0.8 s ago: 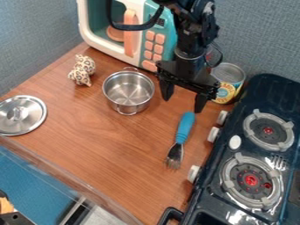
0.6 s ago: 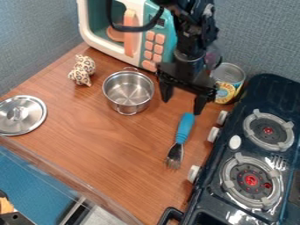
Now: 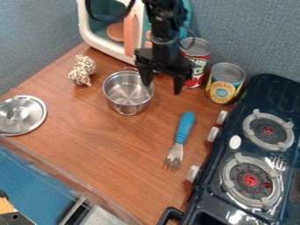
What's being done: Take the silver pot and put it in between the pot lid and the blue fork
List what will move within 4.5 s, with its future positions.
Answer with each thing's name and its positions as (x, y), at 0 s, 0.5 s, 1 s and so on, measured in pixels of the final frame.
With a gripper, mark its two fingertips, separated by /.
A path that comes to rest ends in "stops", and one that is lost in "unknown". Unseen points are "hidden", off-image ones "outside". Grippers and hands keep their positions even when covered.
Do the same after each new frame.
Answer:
silver pot: (128, 92) (128, 92) (128, 91) (128, 91) (127, 92) (111, 108) (93, 127) (75, 146) (78, 143) (78, 143)
robot gripper: (147, 86)/(177, 94) (137, 89)/(163, 97) (140, 93)/(159, 99) (144, 97)/(155, 102) (146, 97)/(152, 101) (133, 113)/(140, 117) (115, 133)/(122, 138) (95, 154)/(104, 159) (94, 156)/(110, 162) (90, 147)/(121, 159)

